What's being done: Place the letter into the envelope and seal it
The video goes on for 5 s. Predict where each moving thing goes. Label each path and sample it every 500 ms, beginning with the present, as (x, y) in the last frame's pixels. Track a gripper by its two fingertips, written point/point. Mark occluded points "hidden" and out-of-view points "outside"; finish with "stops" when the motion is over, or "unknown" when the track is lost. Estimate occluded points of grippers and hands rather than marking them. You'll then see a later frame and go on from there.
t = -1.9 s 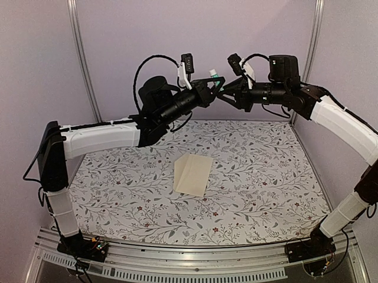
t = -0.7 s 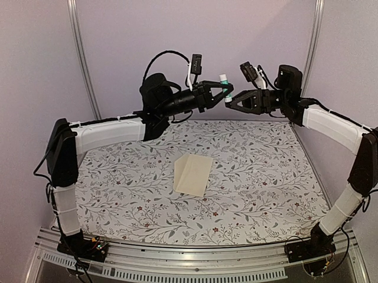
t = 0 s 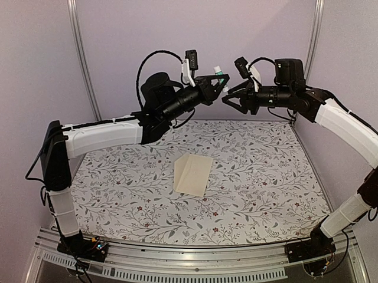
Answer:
green and white glue stick: (221, 79) (221, 78) (224, 74) (232, 79) (231, 83) (227, 85) (227, 87) (228, 88) (228, 90) (225, 88) (226, 86)
robot's left gripper: (225, 77)/(227, 77) (225, 77)/(228, 77) (227, 74)/(229, 74) (239, 79)/(240, 80) (233, 84)/(236, 85) (229, 83)/(232, 83) (230, 86)/(233, 86) (229, 85)/(232, 85) (231, 84)/(234, 85) stops
robot's right gripper: (223, 100)/(228, 93) (223, 93)/(225, 90) (224, 90)/(225, 89) (237, 97)/(235, 97) (239, 98)/(239, 97) (226, 100)/(231, 94) (225, 99)/(229, 95) (226, 99)/(228, 96) (230, 99)/(230, 98) (230, 108)/(228, 107) (228, 108)/(233, 102)

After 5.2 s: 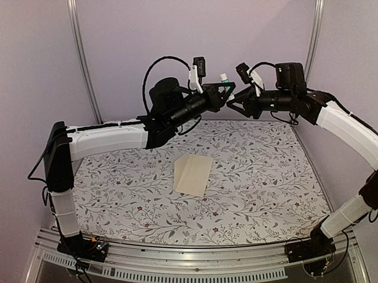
robot's right gripper: (227, 104)/(231, 99) (225, 106)/(227, 102) (228, 105)/(229, 103) (236, 102)/(234, 101) (228, 103)/(231, 97) (228, 97)/(230, 94) (233, 100)/(231, 100) (242, 102)/(237, 103) (229, 101)/(234, 95) stops

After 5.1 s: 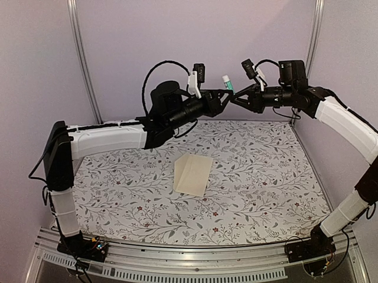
green and white glue stick: (229, 87) (227, 122) (223, 142) hidden hidden hidden hidden (232, 129) (235, 125) (234, 122) (229, 118)
robot's left gripper: (223, 92)/(232, 93) (200, 109)/(209, 120) (206, 125)/(207, 143) (213, 144)/(210, 159) (214, 147)/(212, 153) (214, 145)/(215, 150) (227, 138)/(229, 143) (233, 135)/(235, 139) (234, 133)/(237, 137) (234, 131)/(237, 135) (214, 135)/(220, 142)
robot's right gripper: (232, 99)/(234, 97) (235, 133)/(236, 131) (227, 156)/(227, 154) (227, 159)/(227, 158) (223, 161)/(224, 160) (231, 138)/(231, 131) (239, 129)/(236, 117) (234, 133)/(231, 124) (232, 133)/(230, 128) (231, 129)/(229, 126) (228, 123)/(227, 121)

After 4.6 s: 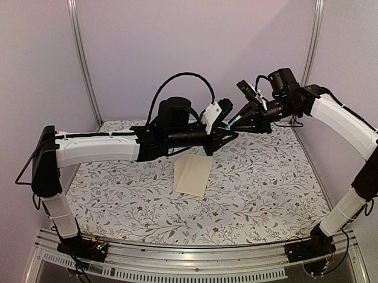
green and white glue stick: (234, 122) (228, 117) (217, 122) (205, 128) (200, 141) (201, 152) (202, 159) (200, 164) (199, 165) stops
robot's left gripper: (234, 130)/(236, 135) (206, 133)/(212, 140) (196, 120)/(197, 120) (187, 141)/(187, 141) (196, 154)/(196, 154) (197, 156)/(198, 156) (196, 160)/(196, 160) stops
robot's right gripper: (230, 128)/(229, 125) (227, 121)/(227, 119) (220, 114)/(221, 111) (205, 130)/(205, 126) (198, 147)/(199, 144) (200, 157)/(200, 154) (200, 164)/(200, 161) (198, 166)/(198, 163) (197, 168)/(198, 165) (197, 171)/(197, 168) (197, 171)/(197, 168)

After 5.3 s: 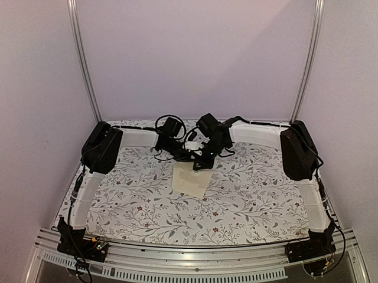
green and white glue stick: (197, 165) (198, 163) (198, 167) (198, 165) (205, 149) (212, 133) (218, 108) (215, 85) (211, 84) (210, 85) (209, 86)
robot's left gripper: (198, 160)/(198, 160) (198, 160)/(198, 160) (198, 160)/(198, 160) (198, 160)/(198, 160) (198, 160)/(198, 160) (198, 159)/(198, 159) (192, 108)/(195, 107) (185, 83)/(189, 85) (201, 90)/(204, 94) (205, 94)/(206, 96) (206, 95)/(207, 97)
robot's right gripper: (196, 168)/(197, 165) (197, 167)/(197, 164) (196, 172)/(197, 169) (197, 168)/(198, 165) (197, 167)/(198, 164) (195, 159)/(196, 156) (221, 107)/(222, 105) (213, 82)/(214, 81) (210, 85)/(210, 84) (208, 86)/(208, 85) (207, 87)/(207, 86)

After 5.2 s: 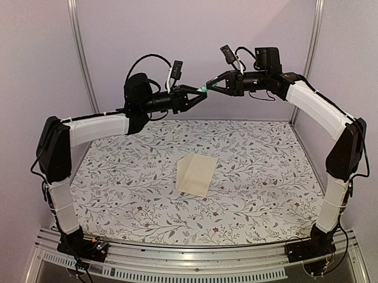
green and white glue stick: (209, 86) (209, 85) (208, 93) (206, 106) (205, 109) (204, 104) (203, 91) (200, 84) (194, 87) (182, 101) (166, 126)
robot's left gripper: (206, 94)/(207, 96) (206, 93)/(206, 94) (204, 97)/(204, 98) (201, 111)/(202, 112) (200, 112)/(201, 112) (197, 112)/(198, 112) (190, 89)/(195, 90) (195, 84)/(199, 84) (196, 86)/(199, 85) (198, 88)/(200, 88) (168, 120)/(170, 119)
robot's right gripper: (207, 87)/(207, 86) (205, 88)/(205, 87) (215, 83)/(217, 77) (210, 104)/(211, 91) (212, 112)/(211, 103) (210, 109)/(210, 105) (207, 98)/(209, 95) (201, 95)/(203, 94) (195, 98)/(197, 97) (195, 104)/(198, 101) (210, 138)/(212, 136)

